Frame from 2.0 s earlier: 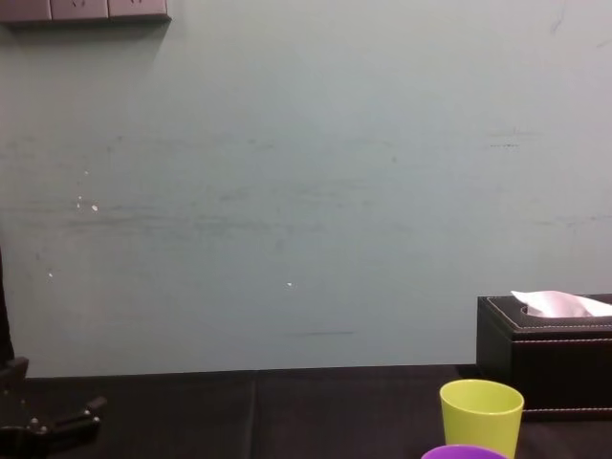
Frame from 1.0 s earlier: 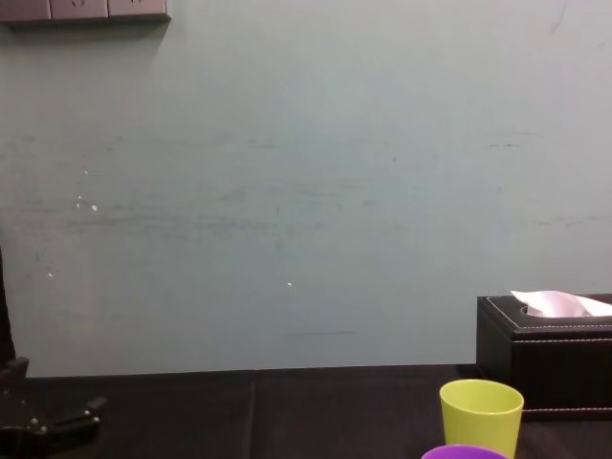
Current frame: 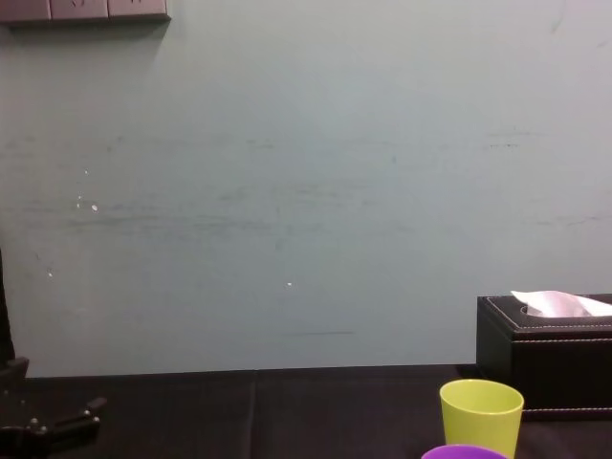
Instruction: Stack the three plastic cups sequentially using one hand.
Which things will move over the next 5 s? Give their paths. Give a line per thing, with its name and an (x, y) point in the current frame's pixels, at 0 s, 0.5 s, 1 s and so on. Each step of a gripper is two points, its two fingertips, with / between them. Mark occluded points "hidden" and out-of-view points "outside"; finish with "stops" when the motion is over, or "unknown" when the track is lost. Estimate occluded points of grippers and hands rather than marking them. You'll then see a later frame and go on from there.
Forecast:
blue plastic cup: hidden hidden (541, 350) (510, 343) (491, 346) (483, 358) (482, 374) (483, 419) stops
right gripper: outside outside (498, 346)/(553, 329) (467, 336)/(521, 321) (450, 338)/(503, 324) (443, 350)/(495, 334) (441, 364)/(496, 345) (442, 361)/(512, 332) (467, 341)/(534, 311) outside outside

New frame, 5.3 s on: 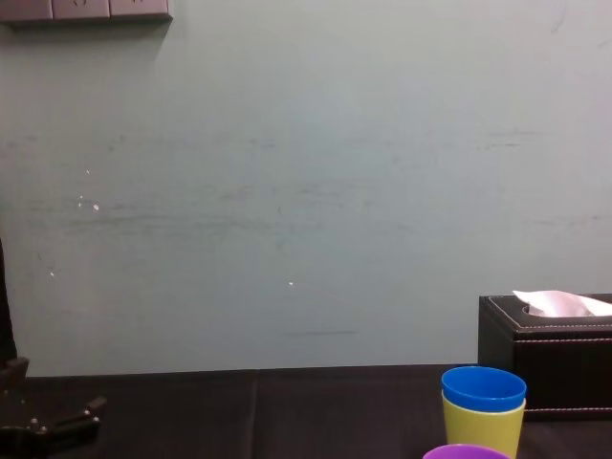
purple plastic cup: (465, 453) (465, 453) (465, 453) (465, 453) (465, 453) (465, 453) (467, 449) (461, 404) (447, 308) (461, 301) (483, 319)
right gripper: outside outside outside outside outside outside outside (419, 396)/(465, 373) (410, 305)/(454, 290) (425, 297)/(469, 284) (447, 315)/(491, 301)

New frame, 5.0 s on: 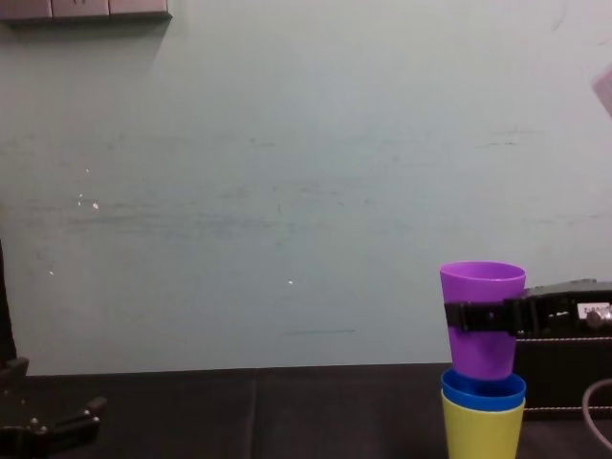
purple plastic cup: (483, 319) (488, 339) (487, 356) (484, 374) (483, 393) (483, 406) stops
right gripper: (447, 315)/(491, 301) (452, 336)/(496, 320) (451, 355)/(496, 338) (448, 371)/(496, 351) (445, 369)/(504, 345) (480, 332)/(550, 315) (531, 333)/(590, 323) (570, 385)/(605, 375) (587, 401)/(610, 392) stops

